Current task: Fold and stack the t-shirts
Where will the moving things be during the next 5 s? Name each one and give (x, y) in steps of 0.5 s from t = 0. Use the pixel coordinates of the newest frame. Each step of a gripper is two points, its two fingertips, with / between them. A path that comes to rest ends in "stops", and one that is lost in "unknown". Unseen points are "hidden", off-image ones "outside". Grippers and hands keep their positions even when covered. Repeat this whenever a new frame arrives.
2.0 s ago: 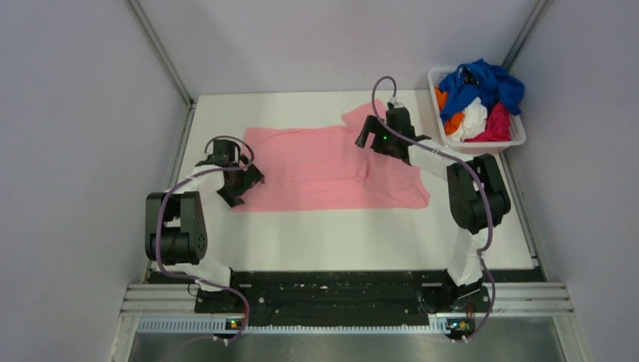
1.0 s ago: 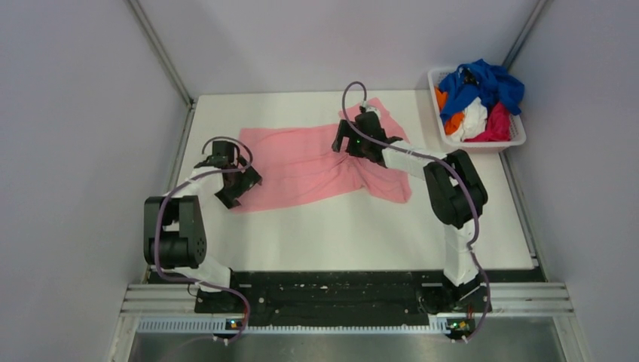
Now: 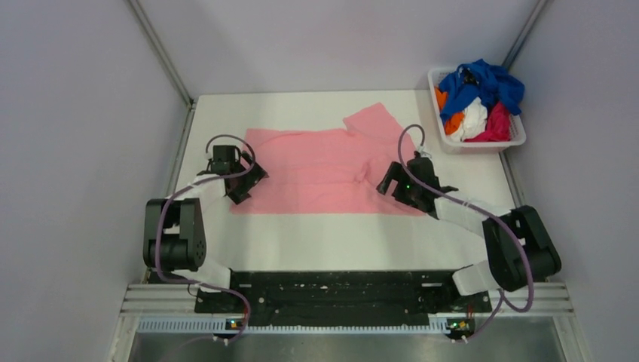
pink t-shirt: (337, 169) (346, 203) stops
robot's left gripper: (250, 196)/(268, 178) (257, 227)/(276, 209) (242, 208)/(264, 190) (239, 201)/(260, 182) (237, 184)/(258, 166) (239, 168)/(258, 153) (245, 169)/(260, 159) (253, 161)/(254, 161) stops
robot's right gripper: (379, 188)/(402, 198) (400, 222)/(423, 237) (364, 209)/(389, 214) (351, 207)/(375, 212) (357, 190)/(382, 198) (380, 161)/(405, 173) (377, 128)/(402, 135) (371, 123)/(395, 125) (375, 129)/(398, 130) (387, 136)/(393, 137) (390, 135)/(391, 135)

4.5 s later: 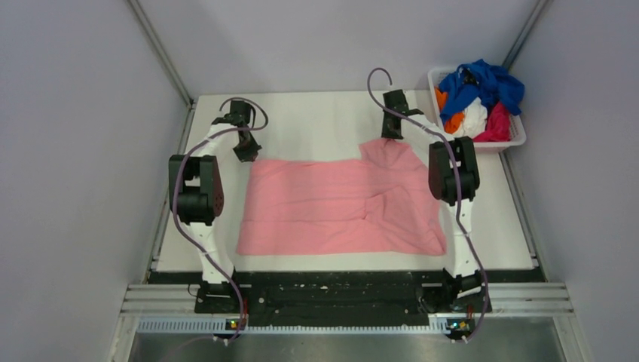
pink t-shirt: (345, 204) (345, 206) (345, 208) (345, 218) (344, 220) (343, 220) (336, 207) (334, 181) (338, 175) stops
robot's left gripper: (253, 160)/(253, 160) (253, 159)/(253, 159) (249, 173)/(249, 173) (243, 195)/(243, 195) (228, 222)/(249, 203) (265, 208)/(283, 192) (275, 223)/(296, 209) (312, 231)/(334, 220) (344, 230)/(367, 226) (301, 233)/(327, 231) (303, 245)/(315, 244)
robot's right gripper: (387, 137)/(393, 137) (391, 134)/(391, 134) (403, 149)/(403, 149) (415, 181)/(415, 181) (402, 221)/(428, 231) (383, 207)/(406, 218) (370, 165)/(390, 178) (337, 118)/(352, 128) (327, 107)/(343, 115) (357, 129)/(382, 134) (361, 232)/(385, 231)

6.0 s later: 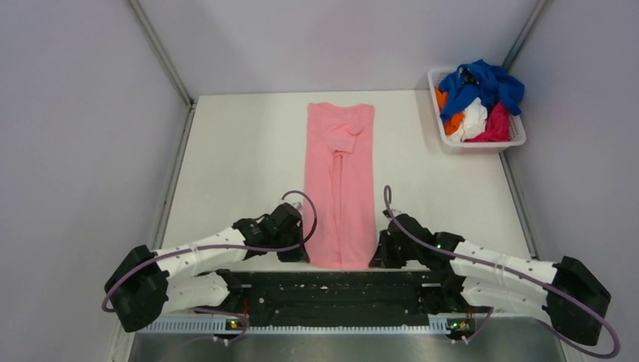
pink t-shirt: (339, 186) (339, 170) (339, 160) (339, 157) (339, 155) (339, 154) (339, 154) (339, 155) (340, 166) (343, 193) (341, 207)
robot's left gripper: (308, 260)/(308, 260) (316, 224)/(316, 224) (311, 181)/(311, 181) (311, 160)/(311, 159) (297, 149)/(318, 139) (290, 193)/(312, 182) (305, 199)/(308, 198) (307, 200)/(307, 200) (302, 212)/(302, 212) (287, 207)/(287, 207) (295, 187)/(295, 187)
robot's right gripper: (370, 264)/(371, 264) (361, 225)/(362, 225) (361, 178)/(362, 178) (367, 161)/(367, 161) (362, 140)/(380, 149) (359, 186)/(381, 193) (361, 195)/(381, 204) (361, 201)/(370, 205) (363, 216)/(363, 216) (360, 225)/(361, 225) (364, 226)/(365, 226)

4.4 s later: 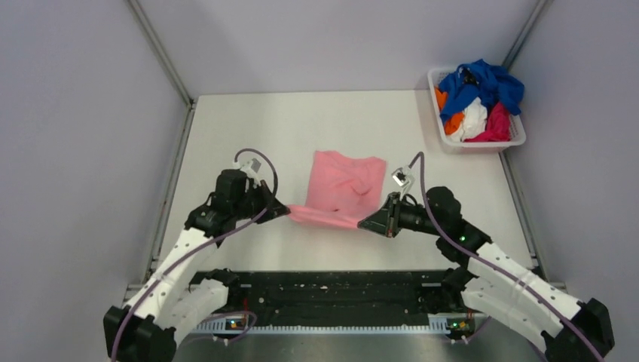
pink t-shirt: (343, 190) (341, 204) (342, 205) (345, 200) (346, 196) (338, 188) (329, 180) (289, 157) (243, 135) (232, 132) (230, 132)
robot's left gripper: (288, 210)/(288, 210) (291, 189)/(291, 189) (307, 176)/(307, 176) (317, 162)/(317, 162) (309, 155)/(330, 147) (314, 188)/(327, 185) (318, 175)/(318, 175) (244, 135)/(244, 135) (209, 123)/(210, 123) (199, 114)/(224, 103) (264, 192)/(287, 183)
robot's right gripper: (359, 223)/(359, 223) (363, 227)/(363, 227) (372, 216)/(372, 216) (383, 192)/(383, 192) (384, 167)/(404, 174) (392, 175)/(412, 183) (395, 176)/(415, 183) (402, 180)/(424, 188) (408, 182)/(432, 192) (409, 184)/(434, 194) (411, 186)/(434, 197)

